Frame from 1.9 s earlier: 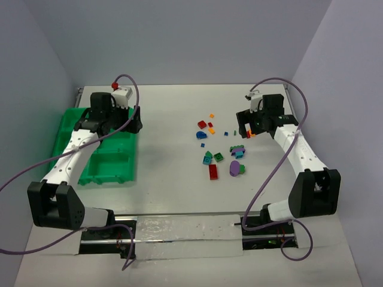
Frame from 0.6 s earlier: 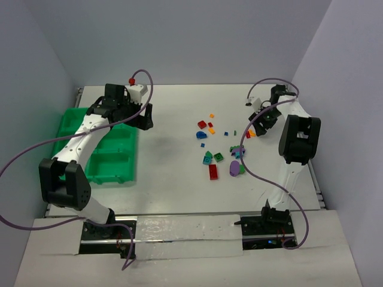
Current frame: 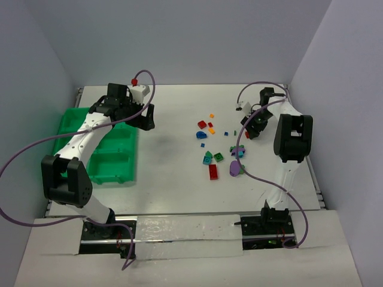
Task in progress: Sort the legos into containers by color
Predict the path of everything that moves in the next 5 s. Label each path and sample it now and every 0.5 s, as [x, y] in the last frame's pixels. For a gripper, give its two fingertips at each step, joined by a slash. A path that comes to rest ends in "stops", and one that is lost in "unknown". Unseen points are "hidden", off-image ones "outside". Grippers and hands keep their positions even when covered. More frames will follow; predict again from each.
large orange lego: hidden hidden [253, 136] [249, 128] [214, 125] [191, 126] [186, 128] [164, 125] [103, 111] [81, 115] hidden
robot's left gripper: [138, 120]/[154, 126] [139, 121]/[154, 126] [139, 120]/[155, 126] [144, 121]/[158, 124] [163, 120]/[172, 119] [177, 127]/[184, 124] [182, 128]/[185, 126] [184, 131]/[184, 131] [118, 107]/[118, 107] [76, 112]/[77, 112] [76, 120]/[81, 119]
robot's right gripper: [250, 139]/[255, 132] [252, 138]/[254, 135] [254, 140]/[255, 138] [254, 133]/[255, 131] [216, 129]/[217, 126] [192, 131]/[192, 129] [186, 133]/[187, 131] [182, 138]/[187, 125] [187, 137]/[196, 121] [199, 130]/[211, 119] [208, 126]/[221, 118]

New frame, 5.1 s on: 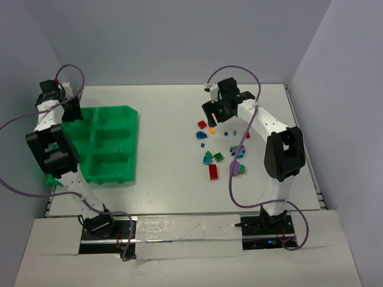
rectangular orange lego: [212, 130] [212, 130] [212, 131] [213, 136] [199, 118] [172, 123] hidden [156, 119] [85, 104] [79, 113] hidden
robot's left gripper: [74, 120]/[83, 119] [76, 113]/[87, 111] [80, 108]/[91, 106] [84, 99]/[95, 97] [141, 100]/[149, 98] [164, 119]/[168, 116] [169, 120]/[170, 118] [155, 115]/[155, 114] [82, 101]/[84, 100] [77, 112]/[79, 111] [76, 116]/[89, 114]
robot's right gripper: [209, 125]/[222, 118] [211, 133]/[219, 128] [210, 133]/[215, 130] [213, 136]/[215, 134] [197, 118]/[199, 117] [174, 125]/[175, 123] [168, 123]/[170, 121] [165, 126]/[177, 113] [192, 117]/[207, 109] [202, 119]/[218, 113] [207, 117]/[218, 110]

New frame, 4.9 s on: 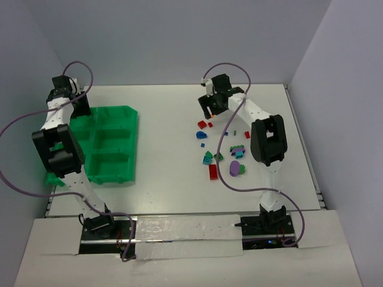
tiny orange lego: [212, 115] [212, 115] hidden hidden [212, 116] hidden [204, 98] [190, 121] [186, 123] hidden hidden
robot's left gripper: [76, 117]/[88, 115] [82, 112]/[98, 108] [86, 109]/[101, 104] [86, 106]/[100, 100] [86, 106]/[101, 100] [93, 97]/[108, 94] [146, 104]/[160, 104] [178, 110]/[191, 111] [178, 115]/[190, 116] [178, 122]/[188, 123] [182, 122]/[184, 122]
robot's right gripper: [206, 117]/[218, 111] [208, 117]/[216, 111] [209, 117]/[215, 112] [210, 117]/[214, 113] [211, 117]/[212, 115] [210, 110]/[213, 109] [205, 99]/[206, 101] [189, 123]/[190, 126] [185, 123]/[185, 126] [183, 120]/[183, 123] [182, 120]/[182, 123]

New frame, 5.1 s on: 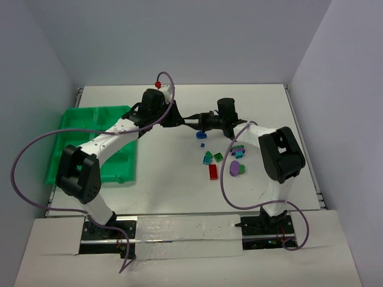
robot's left gripper: [182, 122]/[184, 122] [180, 123]/[181, 123] [162, 125]/[164, 125] [91, 109]/[92, 108] [83, 116]/[85, 115] [78, 120]/[87, 118] [81, 101]/[92, 100] [124, 102]/[134, 105] [134, 109]/[144, 112] stops
robot's right gripper: [182, 120]/[182, 123] [180, 116]/[180, 126] [180, 115]/[184, 134] [184, 108]/[196, 119] [194, 111]/[207, 118] [196, 110]/[209, 117] [201, 108]/[216, 112] [215, 129]/[227, 126] [242, 135]/[251, 134] [243, 134]/[252, 132] [245, 132]/[248, 132]

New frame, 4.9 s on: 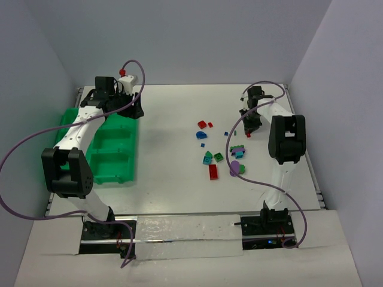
rectangular red lego: [248, 134] [232, 117] [199, 112] [192, 114] [187, 114] [161, 115] [120, 121] [106, 131] [93, 141] [84, 146] [84, 146]
robot's left gripper: [133, 111]/[144, 114] [141, 116]/[150, 118] [169, 113]/[177, 114] [181, 115]/[189, 116] [185, 116]/[188, 116] [171, 117]/[171, 117] [98, 127]/[98, 127] [75, 143]/[75, 143] [69, 141]/[79, 139] [98, 118]/[109, 121] [174, 106]/[182, 110]
robot's right gripper: [247, 133]/[249, 133] [231, 118]/[234, 119] [200, 109]/[201, 112] [189, 111]/[190, 114] [185, 113]/[186, 115] [182, 107]/[188, 122] [188, 104]/[197, 117] [198, 121]/[213, 126] [206, 133]/[222, 134] [210, 150]/[225, 148] [217, 145]/[232, 143]

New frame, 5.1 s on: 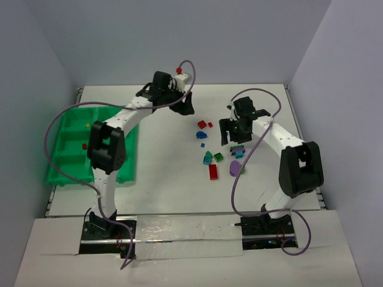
square red lego: [202, 124] [202, 124] hidden hidden [150, 88] [119, 107] [88, 136] hidden [83, 143] stops
robot's left gripper: [185, 107]/[194, 112] [197, 121]/[206, 126] [198, 121]/[205, 126] [201, 124]/[205, 128] [169, 97]/[174, 98] [81, 113]/[88, 112] [77, 140]/[84, 138] [73, 145]/[86, 142] [69, 134]/[83, 130] [67, 126]/[82, 122] [86, 111]/[102, 110]
robot's right gripper: [222, 144]/[237, 142] [235, 142]/[252, 140] [235, 146]/[250, 142] [232, 152]/[246, 146] [215, 137]/[227, 132] [204, 128]/[215, 124] [204, 124]/[216, 121] [206, 127]/[217, 123] [208, 122]/[214, 120] [208, 125]/[213, 123] [204, 127]/[206, 127]

